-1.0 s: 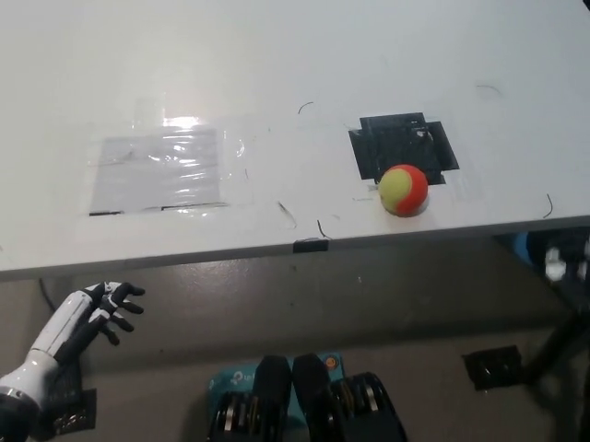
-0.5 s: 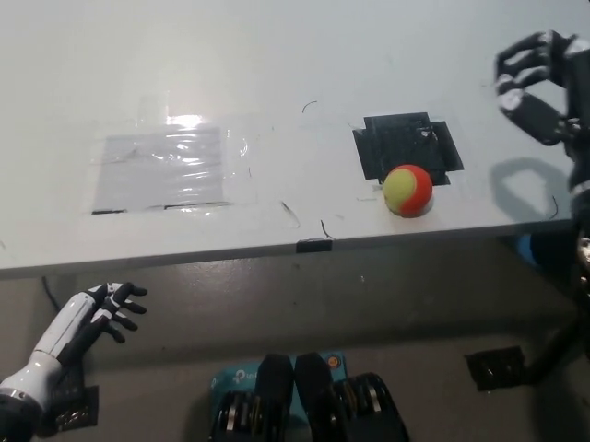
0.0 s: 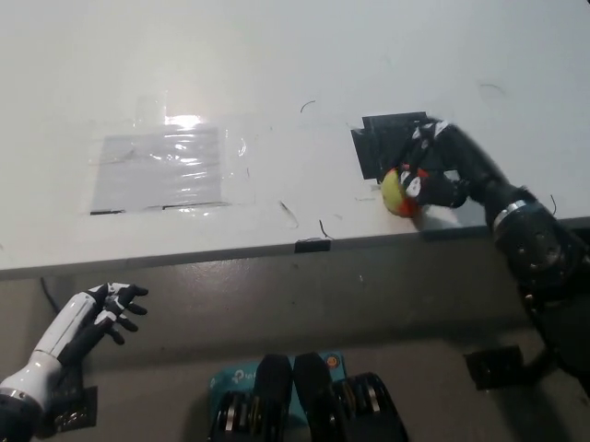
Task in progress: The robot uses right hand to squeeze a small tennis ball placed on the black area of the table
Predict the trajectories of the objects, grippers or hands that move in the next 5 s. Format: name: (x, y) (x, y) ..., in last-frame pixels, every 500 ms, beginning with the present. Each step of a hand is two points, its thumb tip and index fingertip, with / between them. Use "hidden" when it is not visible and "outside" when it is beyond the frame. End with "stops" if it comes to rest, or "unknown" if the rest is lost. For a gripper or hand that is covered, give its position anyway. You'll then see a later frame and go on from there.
yellow and orange tennis ball: (406, 192) (400, 192) (406, 189) (406, 189) (406, 189) (424, 184) (419, 186) (429, 190) (434, 200) (425, 193) (463, 175)
left hand: (134, 286)/(147, 292) (134, 286)/(147, 293) (136, 291)/(147, 296) (136, 294)/(146, 298) (136, 296)/(147, 299) (135, 291)/(147, 296) (124, 275)/(146, 283) (120, 268)/(143, 276) (122, 272)/(145, 284) (125, 279)/(148, 294) (127, 280)/(149, 294)
right hand: (402, 174)/(397, 166) (372, 202)/(367, 197) (378, 192)/(381, 175) (366, 208)/(363, 145) (384, 203)/(376, 123) (394, 195)/(382, 146) (385, 203)/(377, 152) (400, 198)/(391, 182) (405, 200)/(403, 192) (396, 174)/(407, 164) (455, 146)/(452, 130)

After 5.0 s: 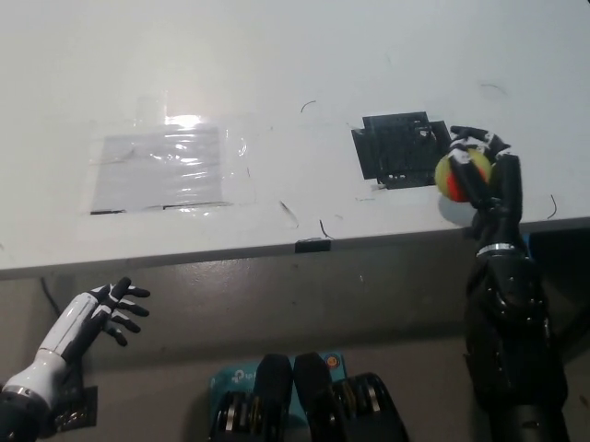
yellow and orange tennis ball: (463, 175) (508, 155) (560, 139) (586, 129) (569, 93) (520, 128) (477, 170) (448, 178) (435, 178) stops
left hand: (127, 280)/(149, 294) (126, 279)/(149, 295) (125, 279)/(149, 295) (123, 278)/(147, 294) (125, 270)/(145, 281) (124, 268)/(147, 281) (124, 270)/(148, 284) (126, 271)/(148, 286) (125, 270)/(148, 286) (121, 268)/(145, 281) (116, 272)/(142, 287)
right hand: (455, 146)/(452, 130) (523, 118)/(513, 108) (579, 112)/(577, 85) (588, 115)/(588, 79) (588, 74)/(585, 36) (531, 99)/(531, 79) (466, 139)/(474, 131) (420, 160)/(429, 147) (400, 176)/(398, 119) (379, 180)/(372, 98) (381, 136)/(378, 58)

